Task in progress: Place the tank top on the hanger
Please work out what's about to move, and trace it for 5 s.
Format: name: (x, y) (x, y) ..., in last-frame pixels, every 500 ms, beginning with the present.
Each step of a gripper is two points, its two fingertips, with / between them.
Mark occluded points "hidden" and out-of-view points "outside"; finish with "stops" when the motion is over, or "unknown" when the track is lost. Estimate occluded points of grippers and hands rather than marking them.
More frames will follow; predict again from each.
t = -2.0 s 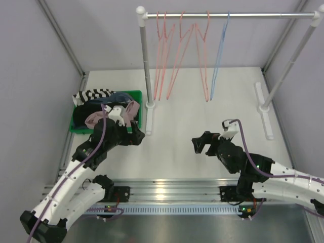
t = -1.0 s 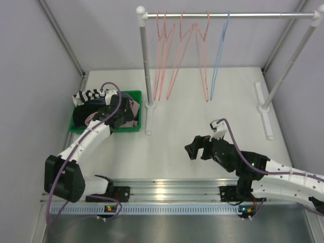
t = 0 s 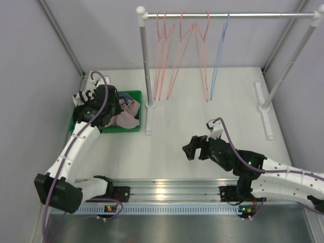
pink tank top: (120, 114) (125, 113) (139, 140) (144, 148) (145, 149) (145, 149) (145, 149) (145, 148) (147, 148) (151, 151) (157, 153)
robot's left gripper: (117, 107)/(117, 107) (121, 96)/(121, 96) (144, 127)/(144, 127) (126, 127)/(137, 125) (121, 125)/(131, 123) (128, 120)/(128, 120) (127, 122)/(136, 121) (130, 122)/(130, 122) (135, 123)/(135, 123) (148, 127)/(148, 127) (148, 128)/(148, 128)
robot's right gripper: (183, 147)/(200, 143) (182, 142)/(199, 138) (184, 140)/(201, 136) (184, 142)/(201, 138) (183, 144)/(200, 140) (184, 145)/(200, 141) (183, 144)/(200, 141) (184, 145)/(200, 141) (184, 144)/(200, 140) (171, 143)/(185, 136) (155, 140)/(168, 131)

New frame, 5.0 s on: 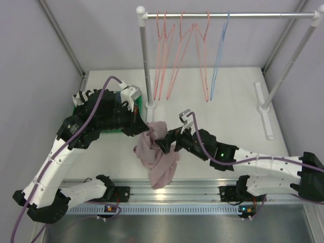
pink tank top: (157, 153) (157, 152) (171, 141) (170, 154) (169, 158) (168, 157) (168, 156) (168, 156) (168, 155) (167, 150) (165, 121)
robot's left gripper: (148, 128)/(148, 128) (141, 123)/(141, 123) (153, 110)/(153, 110) (144, 130)/(151, 132) (141, 143)/(148, 144) (144, 151)/(149, 150) (144, 154)/(151, 153) (143, 153)/(150, 152) (147, 149)/(147, 149) (143, 119)/(143, 119) (133, 84)/(133, 84)
robot's right gripper: (155, 140)/(169, 132) (166, 131)/(166, 131) (184, 111)/(184, 110) (174, 135)/(175, 135) (154, 146)/(165, 142) (176, 152)/(184, 150) (187, 161)/(195, 161) (188, 160)/(195, 161) (192, 161)/(193, 161) (197, 131)/(197, 131) (201, 96)/(201, 96)

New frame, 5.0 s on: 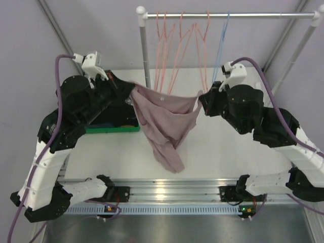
pink tank top: (165, 120) (171, 124) (170, 146) (169, 151) stops
robot's left gripper: (133, 84)/(133, 84) (133, 97)/(133, 97) (147, 142)/(147, 142) (152, 146)/(159, 145) (147, 141)/(155, 140) (144, 140)/(152, 139) stops
robot's right gripper: (201, 96)/(201, 96) (205, 101)/(206, 101) (202, 148)/(203, 148) (192, 152)/(198, 152) (192, 150)/(203, 149) (204, 127)/(215, 127) (224, 63)/(237, 65) (215, 53)/(223, 53) (215, 62)/(221, 62) (218, 62)/(221, 62) (220, 62)/(221, 62)

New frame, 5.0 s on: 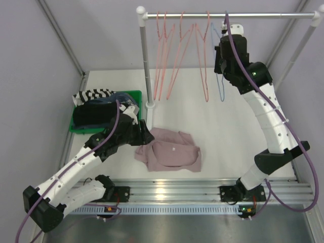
blue wire hanger: (219, 57) (221, 56) (225, 54) (230, 59) (232, 77) (210, 128) (202, 146) (198, 158) (191, 164) (181, 165) (174, 163)
robot's left gripper: (145, 138)/(154, 138) (145, 138)/(154, 138) (145, 138)/(154, 138) (145, 139)/(154, 138) (145, 140)/(153, 140) (145, 150)/(153, 149) (147, 152)/(154, 151) (148, 152)/(150, 152) (148, 152)/(149, 152) (149, 152)/(150, 152) (148, 151)/(151, 152)
robot's right gripper: (220, 62)/(221, 62) (222, 61)/(223, 61) (224, 58)/(225, 58) (231, 62)/(231, 62) (233, 83)/(233, 83) (211, 135)/(211, 135) (205, 150)/(205, 150) (204, 161)/(204, 161) (197, 170)/(197, 170) (188, 170)/(188, 170) (180, 168)/(180, 168)

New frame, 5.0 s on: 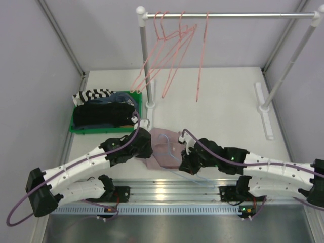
blue wire hanger: (173, 163) (169, 161) (165, 159) (164, 159) (162, 157) (163, 155) (164, 153) (164, 152) (164, 151) (164, 149) (165, 148)
robot's left gripper: (148, 151)/(152, 152) (143, 149)/(151, 150) (152, 145)/(161, 146) (159, 143)/(168, 144) (162, 144)/(166, 145) (162, 142)/(163, 142) (162, 141)/(163, 141) (161, 140)/(163, 141) (160, 140)/(162, 140) (156, 137)/(158, 138) (155, 138)/(157, 138)
robot's right gripper: (179, 168)/(179, 168) (174, 165)/(174, 164) (171, 163)/(171, 163) (171, 163)/(171, 163) (170, 161)/(170, 161) (170, 159)/(172, 157) (185, 153)/(191, 151) (200, 148)/(205, 148) (201, 152)/(202, 152) (204, 152)/(204, 152) (206, 152)/(206, 152)

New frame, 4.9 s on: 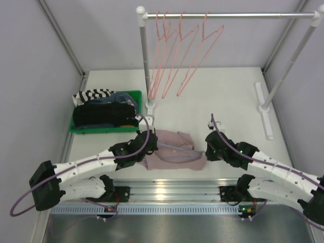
pink tank top: (171, 151) (170, 150) (168, 150) (168, 149) (165, 148) (165, 147) (164, 147) (165, 147) (166, 147) (174, 144) (196, 139)
blue wire hanger: (165, 148) (168, 147) (169, 146) (169, 144) (167, 140) (167, 140) (167, 140) (171, 139) (175, 138) (187, 134) (213, 124)
robot's left gripper: (155, 137)/(156, 138) (160, 137)/(161, 137) (164, 133)/(166, 133) (163, 131)/(164, 131) (163, 126)/(164, 127) (162, 126)/(163, 126) (161, 123)/(166, 125) (159, 120)/(169, 124) (161, 117)/(173, 124) (157, 114)/(169, 121) (151, 104)/(162, 110)
robot's right gripper: (207, 153)/(207, 153) (196, 147)/(197, 147) (192, 141)/(193, 141) (189, 138)/(198, 135) (181, 143)/(188, 134) (174, 143)/(175, 140) (173, 144)/(173, 144) (177, 144)/(177, 144) (181, 145)/(182, 144) (189, 143)/(190, 143) (216, 130)/(216, 130)

